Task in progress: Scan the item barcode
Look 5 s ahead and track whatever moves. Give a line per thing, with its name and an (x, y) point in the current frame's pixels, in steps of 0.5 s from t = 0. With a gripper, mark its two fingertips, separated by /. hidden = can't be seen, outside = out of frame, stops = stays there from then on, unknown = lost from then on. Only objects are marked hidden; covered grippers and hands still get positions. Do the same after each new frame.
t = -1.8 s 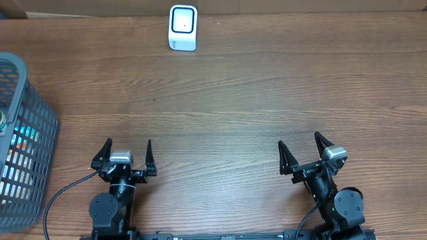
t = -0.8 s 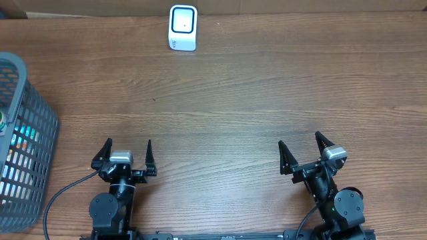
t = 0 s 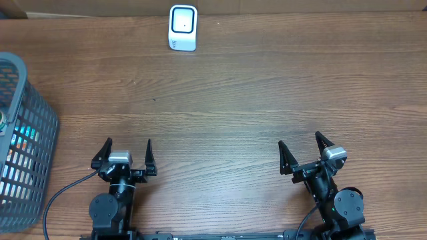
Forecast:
robot's left gripper: (112, 139)/(149, 140) (106, 133)/(145, 135) (99, 113)/(142, 117) (105, 79)/(147, 82) (99, 78)/(136, 72) outside/(1, 97) outside outside outside/(10, 160) outside outside

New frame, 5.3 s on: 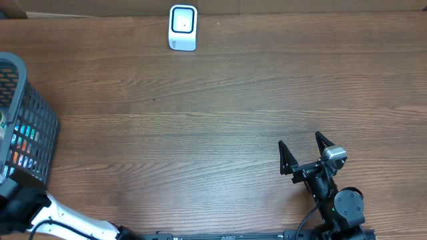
beige snack pouch: hidden (16, 52) (159, 55) (212, 79) (209, 99) (196, 110) (187, 113) stops
robot's left gripper: outside outside (184, 48)/(184, 48) (210, 70)/(210, 70) (208, 96)/(209, 96) (181, 114)/(187, 105) (156, 119)/(171, 107) (115, 89)/(139, 76) (2, 112)/(29, 77) outside outside

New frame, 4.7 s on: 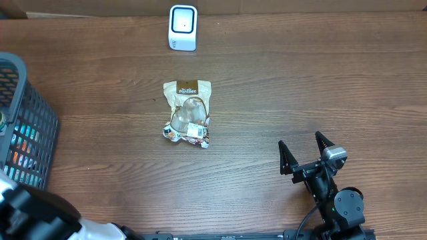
jar with green lid: (1, 121) (1, 121) (1, 121) (1, 121) hidden hidden (20, 47) hidden hidden (246, 108) (246, 107)
robot's left gripper: outside outside/(4, 119) outside/(5, 113) outside/(3, 107) outside/(0, 109) outside outside (101, 55)/(127, 48) (211, 86)/(233, 90) (234, 106)/(263, 107) (233, 96)/(264, 99)

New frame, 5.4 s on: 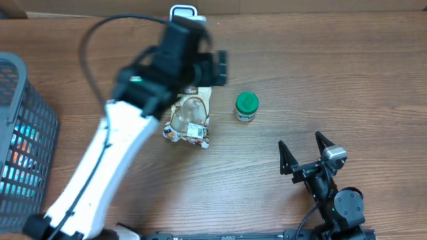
teal tissue pack: (24, 135) (24, 135) (24, 135) (24, 135) (24, 135) (24, 135) (26, 136) hidden hidden (58, 58) (181, 94)
robot's left gripper: (183, 63)/(221, 62) (41, 73)/(72, 49) outside outside outside/(1, 123) (10, 143)/(23, 123) (16, 144)/(27, 128) (16, 140)/(22, 131) outside (56, 57)/(68, 48) (179, 90)/(192, 89)

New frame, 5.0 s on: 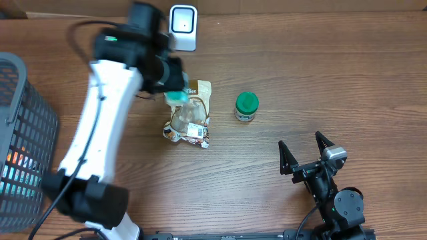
teal tissue pack: (177, 91) (213, 113) (225, 118) stops
robot's left gripper: (174, 87)/(187, 86) (216, 120)/(237, 121) (202, 103)/(226, 102) (87, 59)/(121, 44) outside outside (8, 167)/(26, 140) (15, 162)/(30, 141) (26, 157)/(33, 148) (15, 150)/(19, 145) outside

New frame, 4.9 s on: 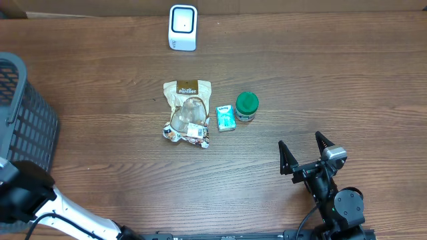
orange tissue pack: hidden hidden (158, 87) (192, 120) (219, 146) stops
robot's left gripper: outside (44, 52)/(51, 48) (180, 99)/(186, 99) (199, 133)/(221, 135) (194, 124)/(217, 125) (111, 77)/(149, 67) outside/(4, 76) outside (5, 173)/(22, 140) (16, 182)/(34, 153) (20, 182)/(26, 173)

